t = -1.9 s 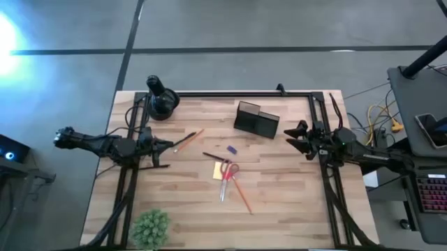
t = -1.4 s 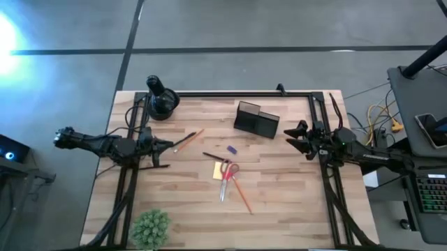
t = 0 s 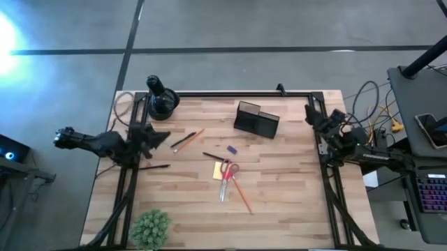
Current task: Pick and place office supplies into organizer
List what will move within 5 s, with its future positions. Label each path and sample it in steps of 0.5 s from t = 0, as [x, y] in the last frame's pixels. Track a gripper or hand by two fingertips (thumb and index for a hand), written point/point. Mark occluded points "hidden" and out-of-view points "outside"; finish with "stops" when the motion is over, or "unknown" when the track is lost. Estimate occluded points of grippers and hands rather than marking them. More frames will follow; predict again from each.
robot's left gripper: [171, 133]/[171, 133] [150, 115]/[150, 115] [143, 113]/[143, 113] [160, 123]/[160, 123] [168, 141]/[168, 141] [171, 144]/[171, 144] [171, 144]/[171, 144] [171, 140]/[171, 140] stops
robot's right gripper: [311, 109]/[305, 106] [309, 107]/[304, 105] [301, 97]/[298, 93] [260, 144]/[266, 141] [238, 166]/[246, 158] [231, 173]/[227, 163] [234, 168]/[229, 161] [232, 172]/[227, 166] [233, 171]/[227, 165] [231, 165]/[227, 160] [232, 161]/[230, 159]

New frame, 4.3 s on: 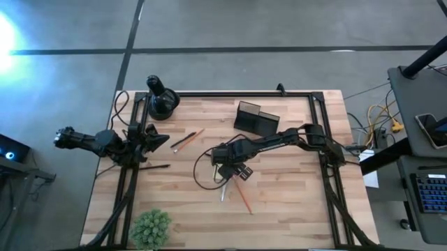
red-handled scissors: [227, 178] hidden hidden [250, 106] [265, 89] [263, 91] [257, 100] [258, 107] [267, 105] stops
robot's left gripper: [171, 138]/[171, 138] [171, 138]/[171, 138] [171, 137]/[171, 137] [171, 137]/[171, 137] [170, 136]/[170, 136] [170, 136]/[170, 136] [170, 136]/[170, 136] [170, 136]/[170, 136] [169, 135]/[169, 135] [166, 127]/[166, 127] [165, 124]/[165, 124]
robot's right gripper: [233, 168]/[227, 163] [231, 163]/[229, 161] [235, 153]/[235, 152] [254, 107]/[253, 106] [276, 76]/[275, 75] [270, 83]/[269, 82] [261, 95]/[260, 93] [257, 106]/[253, 100] [260, 100]/[263, 92] [280, 112]/[289, 109] [280, 102]/[280, 94]

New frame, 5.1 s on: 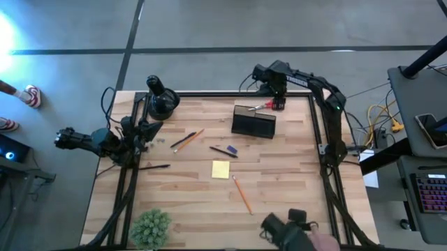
red-handled scissors: [267, 106] [267, 106] [267, 106] [267, 105] [266, 105] [264, 102] [264, 95] [267, 91] [267, 96] [264, 100] [255, 105]
human hand: [307, 235]/[314, 224] [303, 231]/[309, 220] [300, 228]/[305, 217] [301, 228]/[305, 219] [302, 234]/[305, 226] [302, 240]/[305, 232] [300, 245]/[303, 238] outside outside outside outside
robot's right gripper: [281, 102]/[282, 94] [281, 107]/[281, 101] [277, 107]/[276, 100] [277, 108]/[276, 102] [276, 111]/[276, 108] [274, 111]/[274, 109] [270, 97]/[270, 96] [275, 84]/[275, 84] [271, 96]/[270, 96] [268, 98]/[268, 97] [257, 104]/[256, 103]

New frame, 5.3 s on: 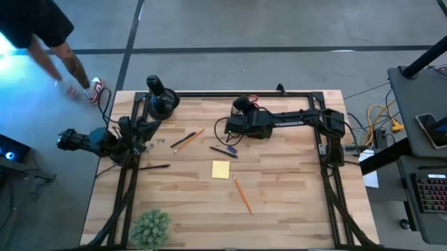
robot's left gripper: [163, 123]/[163, 123] [163, 123]/[163, 123] [163, 124]/[163, 124] [181, 151]/[181, 151] [182, 162]/[182, 162] [193, 172]/[193, 172] [223, 187]/[223, 187] [223, 192]/[223, 192] stops
robot's right gripper: [252, 105]/[251, 104] [251, 110]/[248, 105] [247, 153]/[248, 147] [251, 171]/[255, 168] [248, 202]/[253, 201] [256, 217]/[256, 217] [255, 217]/[255, 217] [249, 220]/[249, 220] [252, 215]/[253, 215] stops

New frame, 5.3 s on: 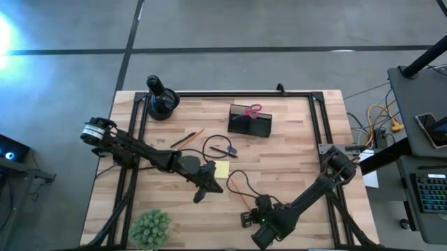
orange pencil: [241, 195] [241, 195] [241, 195] [240, 197] [239, 201] [238, 202] [246, 197] [275, 180] [283, 175] [274, 175] [265, 176]
robot's left gripper: [223, 192]/[223, 192] [222, 185]/[222, 185] [225, 169]/[225, 176] [228, 171]/[226, 178] [234, 173]/[231, 180] [231, 176]/[228, 182] [230, 176]/[227, 183] [232, 176]/[229, 183] [236, 179]/[235, 186] [235, 186]/[234, 192] [236, 184]/[235, 190]
robot's right gripper: [252, 211]/[252, 211] [251, 211]/[252, 211] [251, 212]/[251, 212] [252, 213]/[252, 213] [253, 213]/[253, 213] [248, 222]/[249, 222] [245, 220]/[246, 220] [271, 207]/[271, 207] [304, 182]/[304, 182] [307, 175]/[307, 175] [283, 178]/[283, 178]

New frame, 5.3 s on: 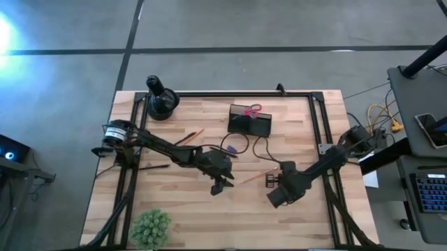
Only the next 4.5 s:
robot's left gripper: [235, 179]/[234, 185] [241, 173]/[240, 178] [241, 174]/[241, 174] stops
robot's right gripper: [283, 178]/[284, 178] [283, 170]/[283, 170] [286, 162]/[286, 162] [290, 160]/[290, 160] [293, 159]/[293, 159] [291, 154]/[291, 154] stops

